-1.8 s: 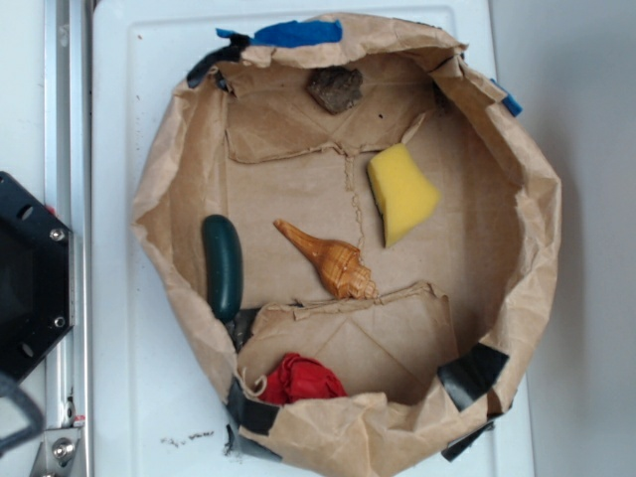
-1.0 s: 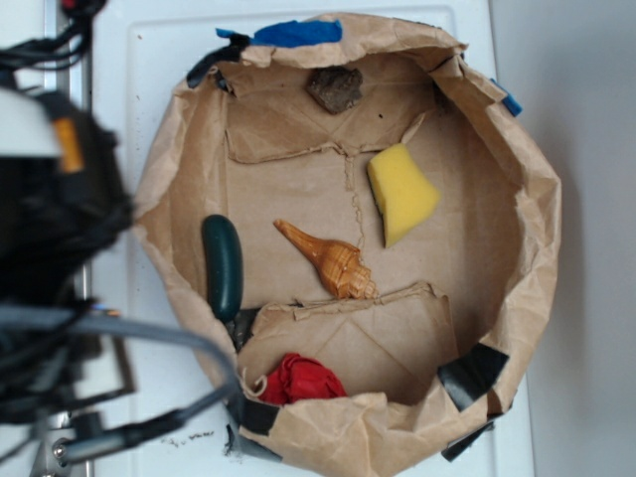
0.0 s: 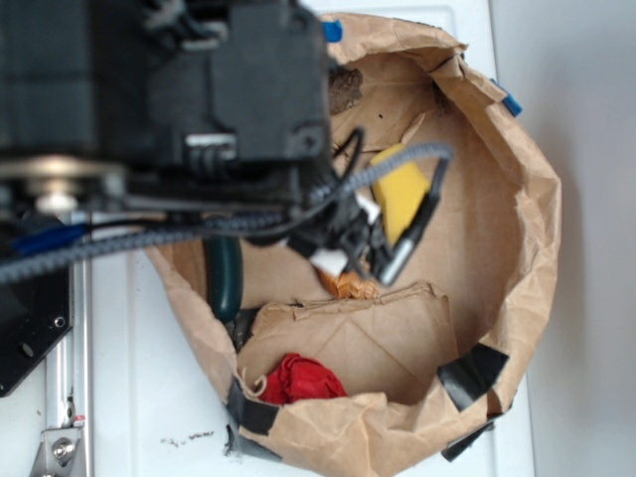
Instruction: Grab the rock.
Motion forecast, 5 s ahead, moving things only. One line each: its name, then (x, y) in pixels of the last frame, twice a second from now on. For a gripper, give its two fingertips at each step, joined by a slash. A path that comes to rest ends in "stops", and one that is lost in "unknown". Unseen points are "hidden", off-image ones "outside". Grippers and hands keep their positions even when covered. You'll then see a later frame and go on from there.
black robot gripper: (256, 124)/(318, 209) (264, 140)/(343, 207) (271, 140)/(365, 187) (277, 116)/(382, 137) (280, 109)/(384, 122) (280, 107)/(383, 119) (280, 106)/(379, 117) (281, 126)/(377, 139) (284, 147)/(377, 164) (285, 148)/(376, 166) (266, 144)/(356, 162)

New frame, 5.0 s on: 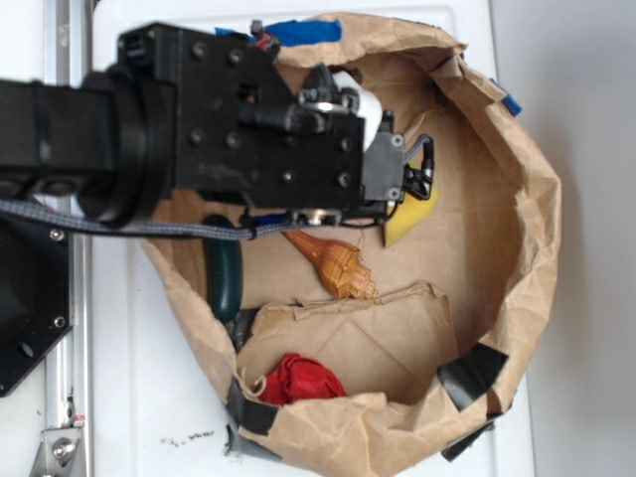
yellow sponge: (401, 193) (401, 192) (386, 193) (377, 194) (383, 192) (387, 192) (387, 192) (387, 192) (387, 192) (390, 203) (393, 206)
black robot gripper: (266, 144)/(356, 162) (282, 129)/(369, 146) (288, 109)/(374, 125) (282, 104)/(365, 123) (281, 95)/(361, 115) (281, 91)/(360, 111) (291, 85)/(364, 105) (310, 80)/(360, 98) (314, 80)/(358, 97) (309, 97)/(352, 115) (300, 143)/(344, 164)

